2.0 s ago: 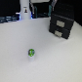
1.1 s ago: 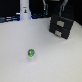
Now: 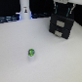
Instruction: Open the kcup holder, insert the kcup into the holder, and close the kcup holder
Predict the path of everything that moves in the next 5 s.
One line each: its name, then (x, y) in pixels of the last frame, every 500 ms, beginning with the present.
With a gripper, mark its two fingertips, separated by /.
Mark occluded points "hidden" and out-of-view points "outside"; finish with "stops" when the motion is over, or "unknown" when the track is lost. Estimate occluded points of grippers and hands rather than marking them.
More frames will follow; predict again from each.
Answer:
black k-cup holder drawer with beige handle: (62, 22) (62, 22) (62, 22) (62, 22) (62, 22) (62, 22) (61, 23) (61, 24) (61, 26) (60, 29) (60, 32)
robot gripper with teal finger pads: (56, 14)/(67, 17) (57, 19)/(67, 22) (57, 22)/(67, 25) (57, 24)/(66, 26) (57, 25)/(65, 27) (57, 25)/(65, 27) (57, 26)/(64, 28) (56, 28)/(64, 31) (55, 31)/(63, 34) (53, 35)/(62, 39) (52, 39)/(62, 44)

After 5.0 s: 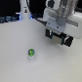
robot gripper with teal finger pads: (52, 39)/(62, 44) (50, 42)/(61, 48) (48, 40)/(61, 51) (44, 40)/(54, 52) (41, 39)/(48, 53) (38, 38)/(41, 53) (34, 43)/(35, 56) (31, 48)/(32, 59) (31, 51)/(31, 62) (31, 53)/(31, 58) (33, 48)/(33, 55)

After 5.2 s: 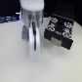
white k-cup with green lid: hidden (40, 36) (49, 25) (56, 19) (61, 18) (63, 18) (62, 20) (61, 22) (61, 21) stops
robot gripper with teal finger pads: (34, 47)/(34, 53) (39, 32)/(41, 40) (48, 20)/(52, 27) (54, 15)/(60, 20) (58, 14)/(65, 18) (60, 15)/(66, 18) (59, 17)/(66, 19) (58, 18)/(65, 21) (58, 18)/(65, 21) (58, 17)/(65, 20) (58, 18)/(65, 21)

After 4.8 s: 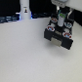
white k-cup with green lid: (61, 20) (61, 22) (60, 24) (60, 26) (60, 27) (60, 27) (60, 27) (60, 27) hidden hidden hidden
black k-cup holder drawer with beige handle: (59, 33) (59, 33) (59, 33) (59, 33) (59, 33) (59, 33) (59, 33) (59, 33) (59, 33) (60, 31) (60, 29)
robot gripper with teal finger pads: (58, 17)/(65, 19) (58, 20)/(65, 22) (57, 23)/(64, 26) (57, 24)/(65, 27) (56, 22)/(68, 26) (53, 23)/(67, 28) (49, 28)/(64, 34) (48, 36)/(62, 43) (49, 39)/(62, 44) (50, 39)/(63, 43) (53, 36)/(65, 38)

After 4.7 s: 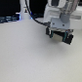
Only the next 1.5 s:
black k-cup holder drawer with beige handle: (60, 30) (60, 28) (61, 25) (61, 24)
robot gripper with teal finger pads: (51, 38)/(64, 41) (54, 34)/(65, 36) (56, 31)/(66, 32) (58, 29)/(67, 29)

